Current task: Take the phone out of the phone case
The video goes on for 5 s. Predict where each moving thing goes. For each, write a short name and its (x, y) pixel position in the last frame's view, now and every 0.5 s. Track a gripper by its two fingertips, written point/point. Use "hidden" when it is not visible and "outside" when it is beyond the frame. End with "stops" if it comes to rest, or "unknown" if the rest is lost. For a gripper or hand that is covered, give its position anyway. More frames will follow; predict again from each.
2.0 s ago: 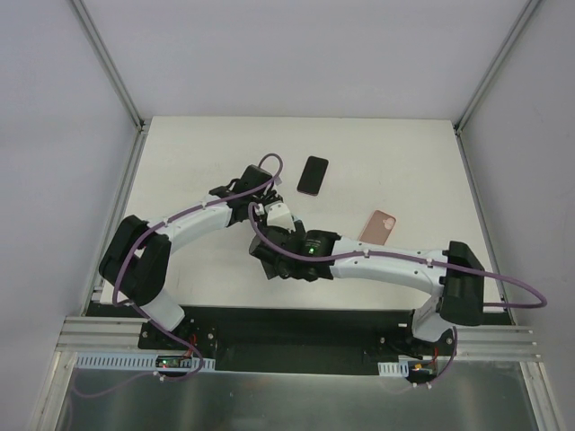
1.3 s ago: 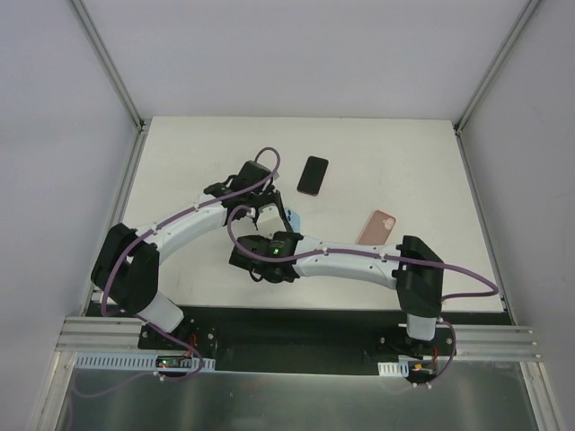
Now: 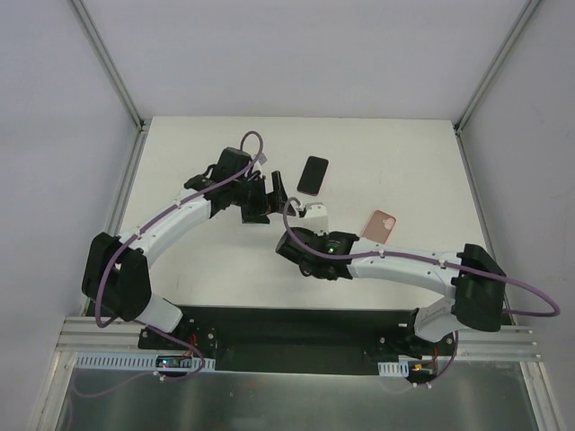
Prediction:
black smartphone: hidden (306, 233) (294, 226) (283, 218) (284, 218) (285, 218) (284, 219) (283, 220) (282, 221) (283, 214) (283, 208)
light blue phone case: hidden (308, 233) (295, 226) (284, 218) (284, 219) (285, 219) (284, 220) (283, 221) (282, 221) (283, 215) (283, 208)
robot's left gripper: (272, 221)/(296, 213) (263, 229)/(283, 218) (279, 222)/(286, 207) (284, 212)/(286, 203) (285, 205)/(285, 203) (285, 208)/(285, 206) (285, 209)/(285, 207) (284, 209)/(285, 208) (284, 209)/(284, 208) (283, 208)/(284, 207) (284, 195)/(284, 194)
robot's right gripper: (311, 257)/(313, 257) (311, 253)/(313, 253) (303, 243)/(304, 243) (291, 237)/(292, 238) (290, 231)/(298, 234) (309, 234)/(321, 236) (302, 235)/(313, 235) (298, 235)/(309, 235) (301, 234)/(313, 234) (301, 237)/(313, 237) (309, 259)/(319, 260)

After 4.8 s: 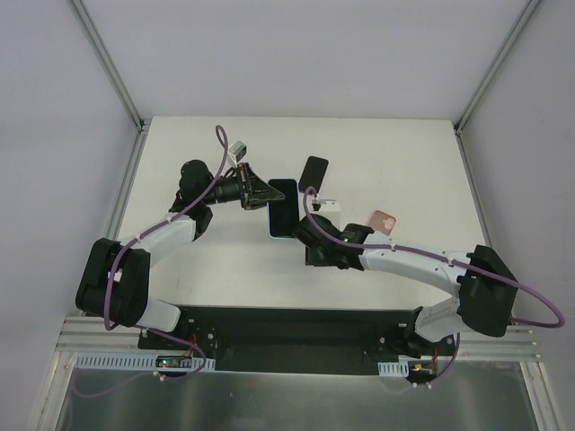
black smartphone: (283, 208) (283, 207) (283, 208) (283, 208) (283, 208) (282, 208) (281, 208) (278, 206) (274, 202) (267, 198) (268, 198)
light blue phone case: (283, 209) (283, 207) (283, 209) (283, 209) (283, 209) (282, 209) (281, 209) (278, 207) (274, 202) (267, 199) (268, 198)
robot's left gripper: (284, 197)/(284, 195) (283, 195)/(283, 194) (283, 196)/(283, 194) (283, 197)/(283, 195) (282, 196)/(282, 195) (282, 196)/(282, 195) (281, 196)/(281, 195) (279, 195)/(279, 193) (275, 190)/(275, 189) (273, 186)/(273, 184) (272, 186)/(272, 184)
robot's right gripper: (310, 256)/(321, 256) (306, 244)/(315, 245) (300, 229)/(308, 231) (307, 230)/(315, 232) (302, 233)/(310, 235) (304, 232)/(311, 233) (299, 233)/(307, 235) (294, 232)/(302, 234) (284, 224)/(289, 227) (268, 220)/(271, 224) (274, 216)/(276, 220)

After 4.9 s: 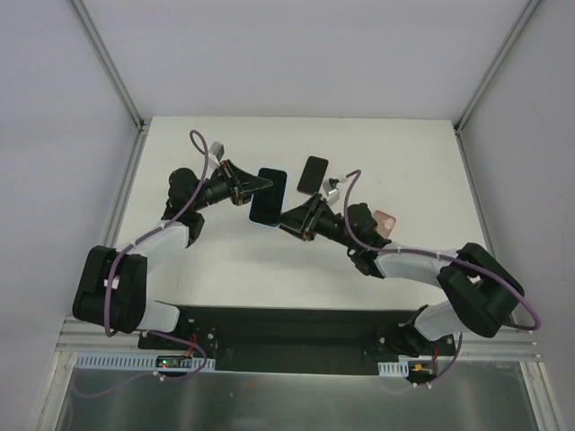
black smartphone: (268, 198) (270, 198) (273, 197) (278, 194) (284, 198) (313, 196) (325, 221) (322, 233) (317, 234) stops
light blue phone case: (268, 198) (270, 199) (273, 198) (278, 195) (284, 199) (313, 197) (326, 222) (324, 233) (320, 234) stops
robot's left gripper: (272, 185)/(272, 183) (274, 188)/(274, 186) (277, 188)/(277, 186) (284, 184)/(285, 182) (290, 187)/(290, 185) (296, 226)/(305, 214) (294, 240)/(308, 232) (302, 251)/(319, 253) (300, 247)/(316, 251) (303, 239)/(319, 244) (306, 235)/(319, 240)
robot's right gripper: (273, 216)/(275, 220) (276, 214)/(278, 219) (276, 209)/(277, 215) (278, 204)/(278, 210) (284, 208)/(284, 209) (319, 202)/(319, 202) (332, 230)/(333, 230) (327, 242)/(328, 242) (323, 242)/(323, 242) stops

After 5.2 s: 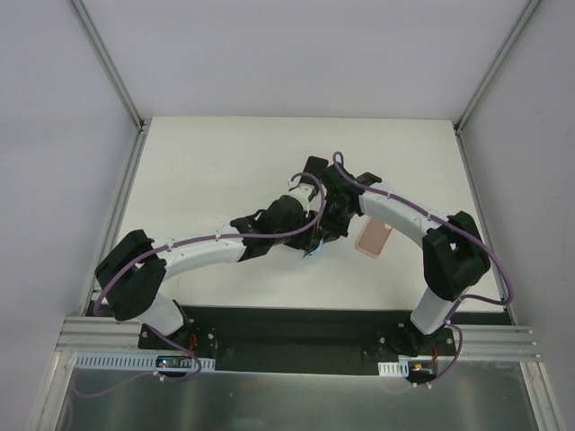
black smartphone: (313, 235) (316, 236) (320, 236) (319, 241) (304, 237) (276, 220) hidden hidden hidden (267, 188) (267, 188)
light blue phone case: (316, 236) (319, 237) (323, 237) (322, 241) (328, 253) (345, 262) (330, 238) (323, 238) (325, 244) (328, 250) (328, 250)
robot's left gripper: (304, 234)/(317, 238) (305, 236)/(315, 240) (305, 238)/(313, 242) (312, 243)/(313, 243) (302, 246)/(304, 246) (269, 225)/(271, 225) (256, 223)/(258, 224) (250, 220)/(252, 221) (254, 191)/(256, 191) (251, 190)/(276, 195) (241, 195)/(270, 198)
robot's right gripper: (320, 242)/(321, 242) (319, 242)/(320, 242) (321, 243)/(322, 243) (324, 245)/(325, 245) (327, 257)/(328, 257) (353, 271)/(353, 271) (336, 239)/(336, 239) (327, 246)/(327, 246) (328, 259)/(347, 265) (351, 241)/(379, 249) (392, 245)/(422, 256)

